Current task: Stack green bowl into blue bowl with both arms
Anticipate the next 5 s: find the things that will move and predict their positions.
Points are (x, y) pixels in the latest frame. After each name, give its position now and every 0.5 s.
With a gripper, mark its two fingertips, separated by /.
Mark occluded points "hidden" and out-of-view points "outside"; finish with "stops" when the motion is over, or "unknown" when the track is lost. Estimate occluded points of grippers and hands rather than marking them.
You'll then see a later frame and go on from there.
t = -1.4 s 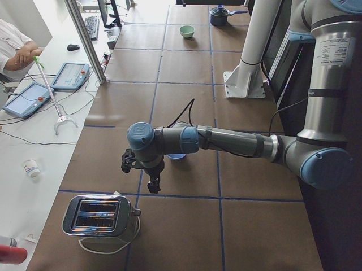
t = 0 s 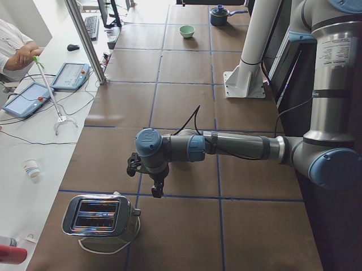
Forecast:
blue bowl: hidden hidden hidden (176, 151) hidden hidden hidden hidden hidden hidden (181, 80)
left gripper: (158, 198)/(156, 196) (163, 194)/(161, 192) (167, 190)/(166, 188) (171, 185)/(171, 183) (176, 178)/(176, 175) (176, 168)/(176, 165) (172, 157)/(173, 154) (170, 121)/(170, 119) (172, 93)/(172, 92) (178, 88)/(178, 87) (183, 84)/(183, 82)

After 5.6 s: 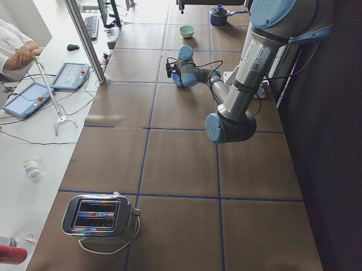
green bowl: (187, 32) (187, 32) (184, 38) (181, 44) (179, 51) (179, 61) (180, 72) (181, 75) hidden (181, 75) (181, 75)
left gripper: (183, 86)/(183, 82) (183, 86)/(183, 82) (182, 86)/(182, 83) (181, 86)/(181, 83) (180, 86)/(180, 83) (181, 86)/(181, 84) (182, 87)/(182, 85) (181, 90)/(181, 88) (178, 97)/(179, 95) (165, 139)/(165, 137) (152, 184)/(150, 182)
right gripper: (182, 14)/(182, 12) (183, 27)/(183, 25) (182, 33)/(182, 31) (182, 39)/(182, 38) (181, 47)/(181, 45) (183, 57)/(183, 55) (184, 67)/(184, 65) (182, 61)/(182, 58) (175, 37)/(176, 36) (176, 15)/(177, 14) outside

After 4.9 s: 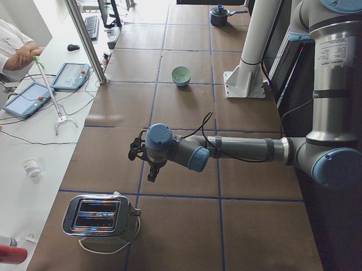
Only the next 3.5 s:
left gripper: (152, 182)/(150, 180) (153, 192)/(149, 190) (157, 193)/(154, 192) (163, 193)/(160, 192) (168, 193)/(166, 191) (165, 193)/(163, 191) (163, 192)/(162, 190) (162, 191)/(160, 189)

